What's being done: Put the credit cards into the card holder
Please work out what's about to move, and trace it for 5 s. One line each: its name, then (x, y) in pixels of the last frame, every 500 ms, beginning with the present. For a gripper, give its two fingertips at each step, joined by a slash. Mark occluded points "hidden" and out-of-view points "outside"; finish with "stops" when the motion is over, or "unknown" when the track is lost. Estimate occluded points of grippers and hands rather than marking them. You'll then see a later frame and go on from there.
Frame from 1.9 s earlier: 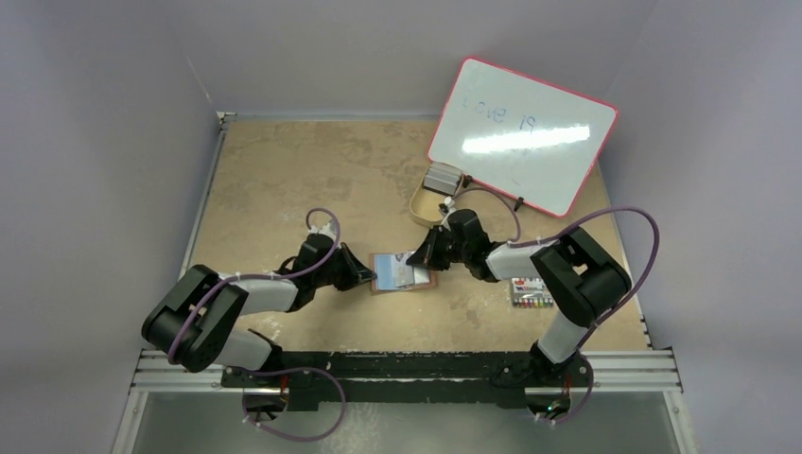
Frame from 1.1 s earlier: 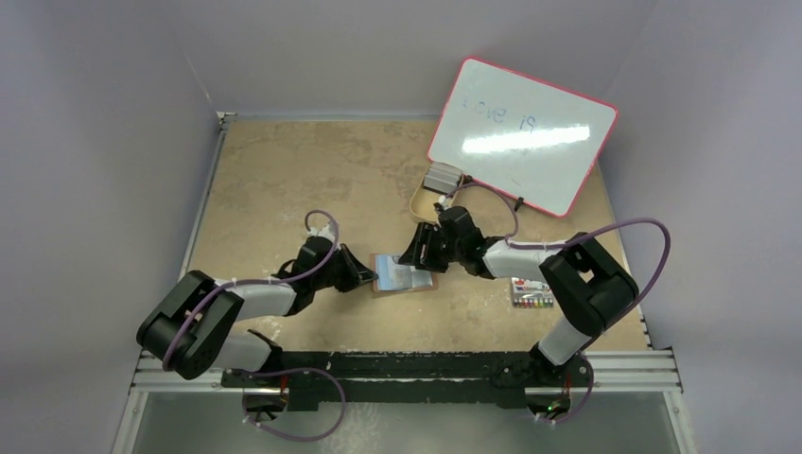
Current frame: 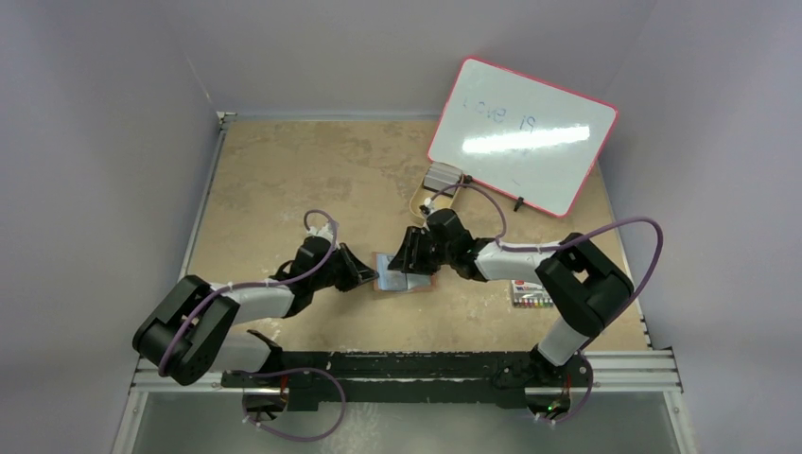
silver printed credit card: (412, 272) (412, 272) (412, 272) (407, 272) (392, 273) stops
robot's left gripper: (377, 274)/(377, 273) (377, 273)/(378, 273) (377, 273)/(378, 273) (377, 274)/(378, 273) (375, 275)/(376, 274) (375, 272)/(378, 270) (380, 269)/(382, 268) (385, 266)/(386, 265) (391, 265)/(392, 264) stops

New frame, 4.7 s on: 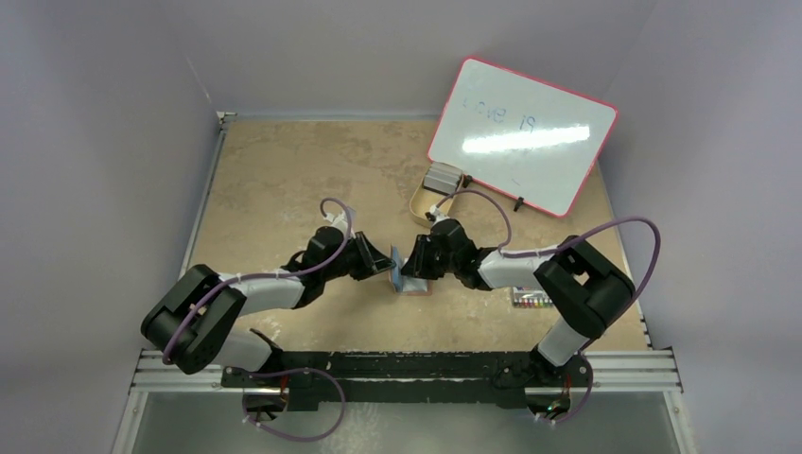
robot's right gripper: (401, 271)/(406, 272) (402, 272)/(408, 273) (404, 273)/(408, 273) (400, 270)/(403, 270) (399, 269)/(401, 269) (399, 268)/(401, 269) (399, 268)/(401, 269) (399, 268)/(401, 268) (399, 268)/(401, 268) (401, 270)/(406, 270) (397, 254)/(409, 254)

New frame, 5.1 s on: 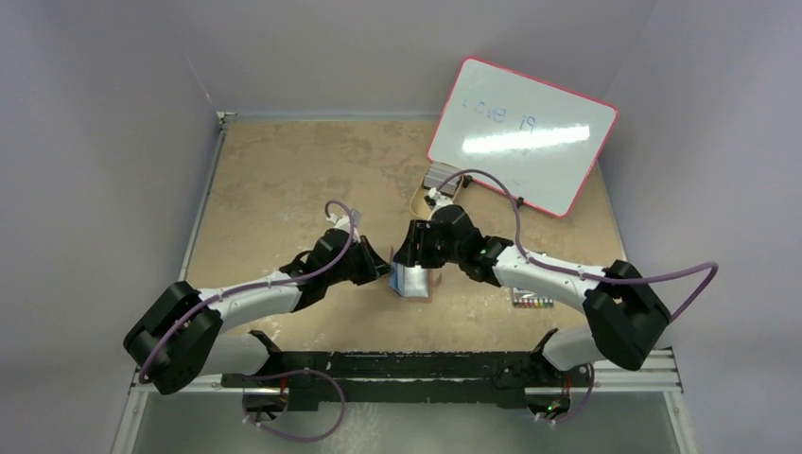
robot's left gripper: (392, 269)/(393, 269) (392, 270)/(393, 270) (388, 271)/(389, 270) (384, 273)/(389, 272) (382, 276)/(387, 274) stops
robot's right gripper: (395, 258)/(409, 258) (402, 266)/(411, 266) (418, 268)/(427, 269) (432, 220)/(447, 217) (438, 188)/(455, 178) (437, 184)/(452, 175) (437, 190)/(453, 177) (444, 186)/(456, 175) (448, 181)/(454, 175) (449, 180)/(450, 179) (446, 180)/(446, 180)

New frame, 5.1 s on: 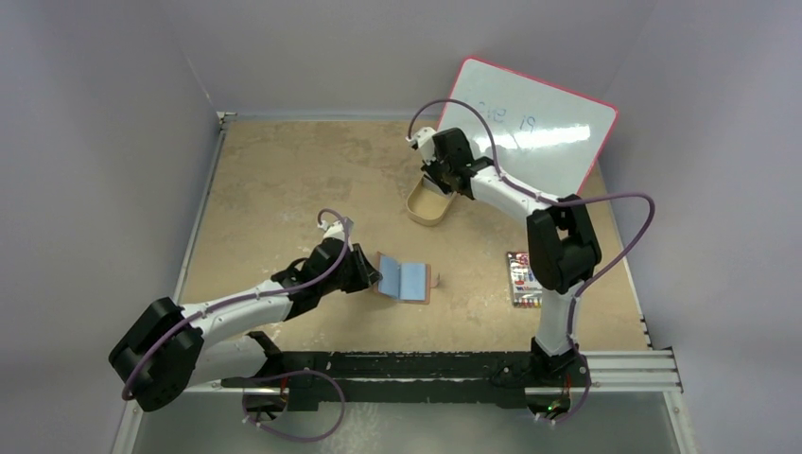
silver card with black stripe: (437, 183) (439, 179) (428, 199) (404, 247) (408, 273) (405, 276) (400, 278) (393, 278) stops
robot's right gripper: (446, 179)/(446, 179) (447, 180)/(447, 180) (441, 192)/(441, 192) (408, 255)/(408, 255) (413, 275)/(413, 275) (408, 280)/(408, 280) (405, 281)/(405, 281) (400, 284)/(400, 284) (393, 283)/(398, 284) (390, 278)/(399, 279) (386, 274)/(396, 275)

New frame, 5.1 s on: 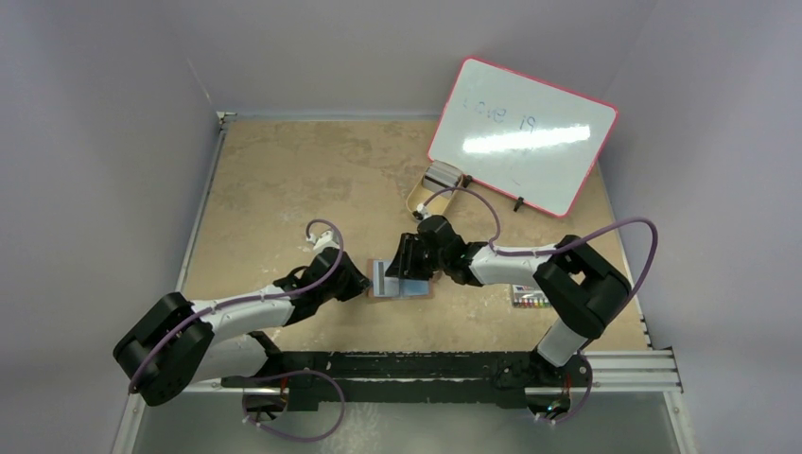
silver card with black stripe: (439, 183) (439, 183) (439, 183) hidden (439, 183) hidden hidden hidden hidden (426, 204) (426, 204)
robot's right gripper: (387, 273)/(397, 274) (386, 272)/(398, 274) (383, 273)/(395, 274) (387, 239)/(400, 236) (429, 170)/(445, 163) (434, 178)/(447, 167) (438, 179)/(451, 168) (440, 176)/(445, 171) (441, 175)/(444, 172) (446, 165)/(447, 164) (438, 168)/(450, 158)

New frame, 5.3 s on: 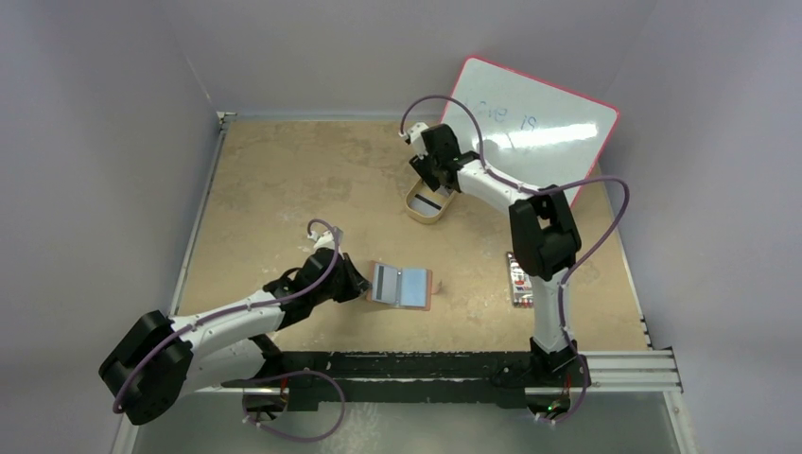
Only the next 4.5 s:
silver printed credit card: (439, 183) hidden hidden hidden (439, 183) (437, 181) (426, 176) (413, 200) (405, 215) (401, 223)
robot's left gripper: (369, 284)/(370, 284) (368, 285)/(369, 285) (368, 285)/(370, 284) (368, 285)/(370, 284) (364, 287)/(368, 286) (358, 284)/(366, 281) (351, 251)/(369, 242) (369, 232)/(382, 225) (387, 217)/(394, 213) (395, 219)/(395, 219)
robot's right gripper: (435, 178)/(449, 166) (439, 178)/(447, 171) (441, 175)/(443, 173) (441, 175)/(441, 174) (440, 175)/(440, 175) (438, 175)/(438, 175) (429, 168)/(429, 168) (418, 207)/(418, 207) (413, 213)/(413, 213) (412, 223)/(413, 223)

